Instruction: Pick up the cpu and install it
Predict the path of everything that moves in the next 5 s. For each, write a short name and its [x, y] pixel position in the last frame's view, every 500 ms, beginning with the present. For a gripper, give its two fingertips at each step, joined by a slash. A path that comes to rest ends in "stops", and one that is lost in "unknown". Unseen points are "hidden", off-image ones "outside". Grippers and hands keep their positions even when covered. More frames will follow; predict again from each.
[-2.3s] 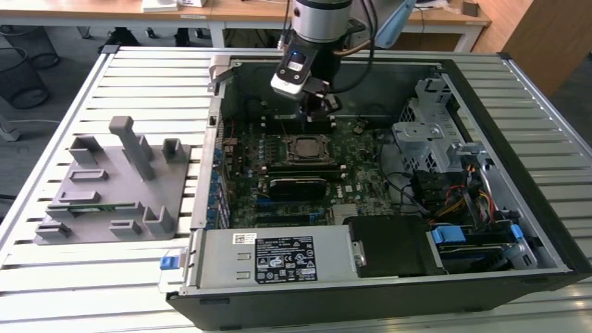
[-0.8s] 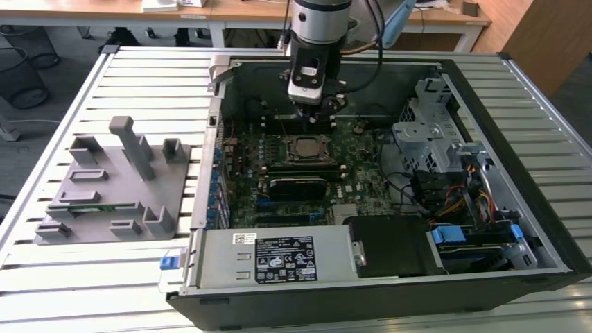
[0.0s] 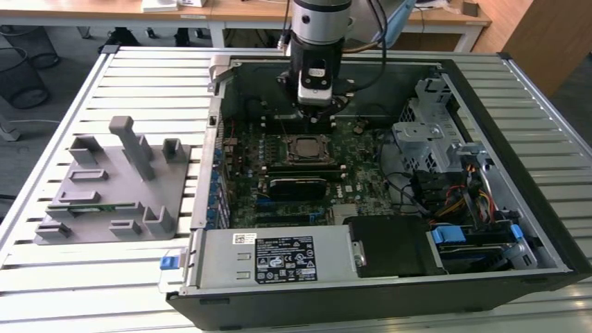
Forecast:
gripper: [308, 133]/[307, 133] [308, 133]/[308, 133] [308, 134]/[308, 133] [308, 134]/[308, 134] [308, 134]/[308, 134] [309, 134]/[308, 134] [307, 134]/[306, 134] [297, 135]/[297, 135] [294, 135]/[293, 135] [290, 135]/[289, 135] [282, 135]/[282, 135]

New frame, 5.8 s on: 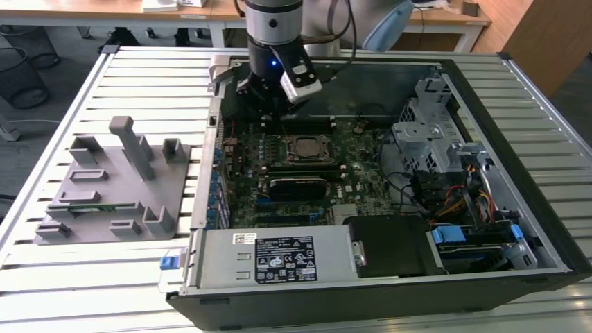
metal CPU socket lever: [278, 126] [280, 125] [280, 125] [280, 124] [281, 124] [283, 123] [290, 124] [300, 127] stops
gripper: [276, 133]/[276, 133] [274, 130]/[274, 130] [273, 127]/[272, 127] [272, 126]/[271, 126] [271, 123]/[271, 123] [274, 122]/[274, 122] [281, 122]/[281, 122] [291, 122]/[291, 122] stops

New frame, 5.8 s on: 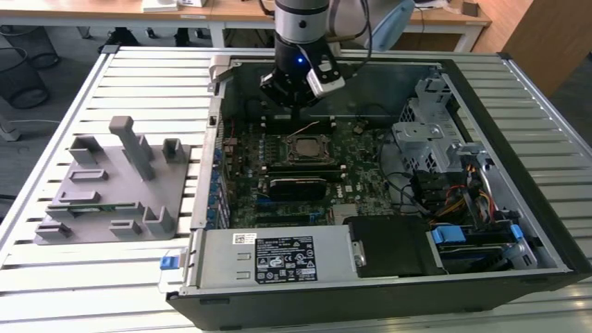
gripper: [294, 124]/[293, 124] [298, 125]/[298, 125] [301, 127]/[301, 127] [301, 128]/[301, 128] [302, 128]/[301, 128] [303, 127]/[302, 127] [305, 127]/[305, 128] [308, 128]/[307, 128] stops

